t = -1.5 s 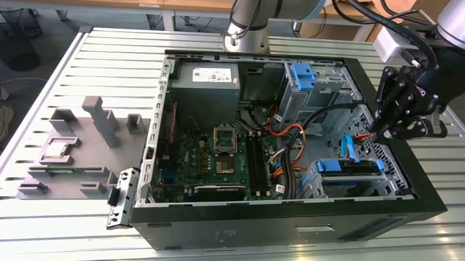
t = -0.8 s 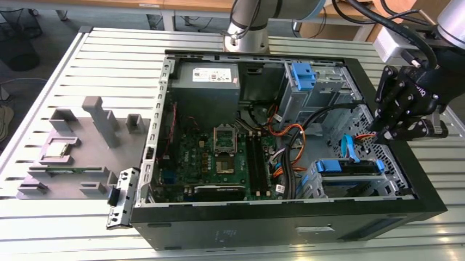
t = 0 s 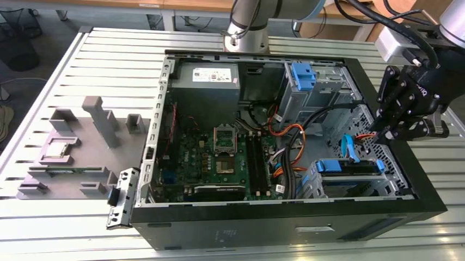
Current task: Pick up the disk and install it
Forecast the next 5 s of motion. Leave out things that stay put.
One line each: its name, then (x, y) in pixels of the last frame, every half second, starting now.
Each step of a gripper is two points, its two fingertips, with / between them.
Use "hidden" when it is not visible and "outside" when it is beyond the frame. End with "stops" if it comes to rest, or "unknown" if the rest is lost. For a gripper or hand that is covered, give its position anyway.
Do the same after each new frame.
gripper: (377, 129)/(382, 140) (377, 129)/(382, 140) (376, 129)/(381, 140) (376, 128)/(380, 138) (378, 127)/(382, 138) (379, 127)/(383, 137) (381, 126)/(385, 137) (386, 126)/(390, 137) (386, 126)/(391, 136) (386, 126)/(391, 137) (381, 126)/(386, 136)

